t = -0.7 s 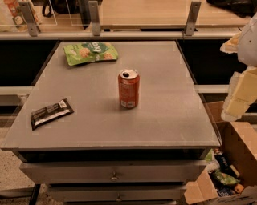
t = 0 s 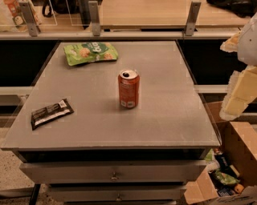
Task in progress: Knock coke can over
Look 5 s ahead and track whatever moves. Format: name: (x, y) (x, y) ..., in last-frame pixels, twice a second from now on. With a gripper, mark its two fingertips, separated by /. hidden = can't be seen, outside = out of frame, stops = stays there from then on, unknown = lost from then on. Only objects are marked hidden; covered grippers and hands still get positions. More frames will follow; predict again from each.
robot gripper: (225, 117)/(222, 48) (200, 113)/(205, 50) (174, 108)/(188, 53) (152, 103)/(173, 55) (140, 99)/(165, 55) (134, 103)/(159, 59) (126, 107)/(152, 65) (120, 110)/(145, 72) (118, 105)/(137, 78) (119, 99)/(129, 82) (121, 96)/(130, 80)

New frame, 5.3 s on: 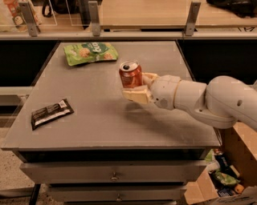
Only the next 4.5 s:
red Coca-Cola can: (132, 80) (133, 74) (133, 76) (143, 82) (147, 86) (150, 89) (151, 91) (151, 92) (150, 90) (152, 102)
robot gripper: (124, 93)/(132, 77) (127, 89)/(133, 70) (131, 90)/(134, 70) (143, 97)/(144, 76) (150, 100)/(149, 78) (154, 103)/(151, 80) (156, 104)/(152, 81) (156, 104)/(153, 82) (156, 103)/(152, 80) (166, 109)/(147, 68)

